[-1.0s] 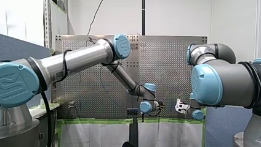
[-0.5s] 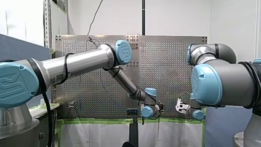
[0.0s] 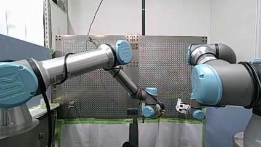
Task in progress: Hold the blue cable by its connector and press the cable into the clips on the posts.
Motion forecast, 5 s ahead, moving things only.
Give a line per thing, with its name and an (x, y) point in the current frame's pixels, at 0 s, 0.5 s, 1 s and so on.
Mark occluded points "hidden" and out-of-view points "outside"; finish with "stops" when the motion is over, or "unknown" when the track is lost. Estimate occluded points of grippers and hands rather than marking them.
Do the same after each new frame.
robot's left gripper: (162, 107) (163, 107) (162, 107) (162, 107) (162, 102) (160, 94) (157, 91) (154, 85) (150, 77) (146, 72) (142, 69)

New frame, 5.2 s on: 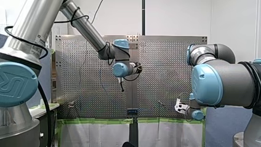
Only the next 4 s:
blue cable: (168, 103) (168, 103) (168, 100) (167, 98) stops
robot's left gripper: (140, 68) (136, 74) (134, 90) (129, 95) (127, 97) stops
robot's right gripper: (179, 106) (179, 105) (180, 99) (180, 91) stops

